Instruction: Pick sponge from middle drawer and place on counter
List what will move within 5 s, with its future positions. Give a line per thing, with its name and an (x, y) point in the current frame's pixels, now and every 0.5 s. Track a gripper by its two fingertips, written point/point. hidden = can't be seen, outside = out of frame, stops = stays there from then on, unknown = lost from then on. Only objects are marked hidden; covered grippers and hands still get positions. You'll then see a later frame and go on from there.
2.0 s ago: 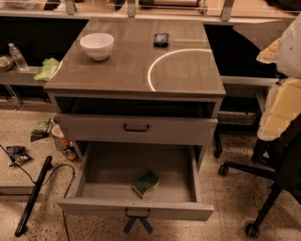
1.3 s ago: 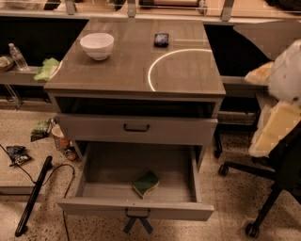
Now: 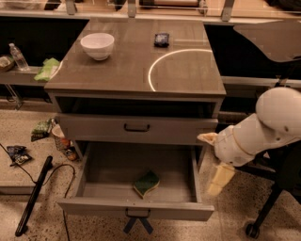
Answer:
green and yellow sponge: (146, 184) (146, 184) (146, 184) (146, 184) (146, 184) (146, 184) (146, 184) (146, 184) (151, 185) (157, 186) (164, 186)
gripper with yellow padded fingers: (198, 137)/(212, 193) (175, 139)/(185, 191) (152, 141)/(168, 187) (141, 147)/(160, 189) (138, 150)/(159, 190) (135, 158)/(153, 197) (131, 163)/(151, 200) (131, 170)/(150, 199) (136, 173)/(151, 198) (145, 175)/(153, 196) (153, 176)/(156, 195)

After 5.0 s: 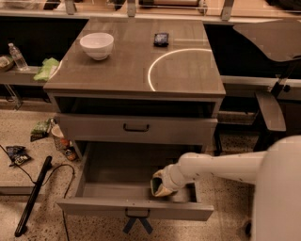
green and yellow sponge: (164, 186) (177, 184) (187, 171) (196, 157) (195, 153) (196, 137) (199, 103) (209, 65) (221, 38) (206, 47) (167, 56)
gripper with yellow padded fingers: (153, 176)/(156, 195) (170, 171)/(167, 192) (180, 158)/(177, 181) (188, 144)/(185, 168) (186, 139)/(183, 165) (184, 121)/(183, 152) (181, 82)/(184, 121) (188, 42)/(193, 85) (203, 17)/(207, 57) (190, 30)/(194, 61) (151, 42)/(157, 67)

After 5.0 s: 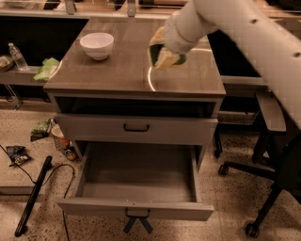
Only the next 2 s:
green and yellow sponge: (167, 56) (128, 57) (99, 57) (96, 59) (90, 76)
gripper with yellow padded fingers: (151, 42)/(157, 67) (111, 44)/(119, 68) (81, 43)/(91, 68) (86, 30)/(98, 65) (107, 3)/(124, 65)

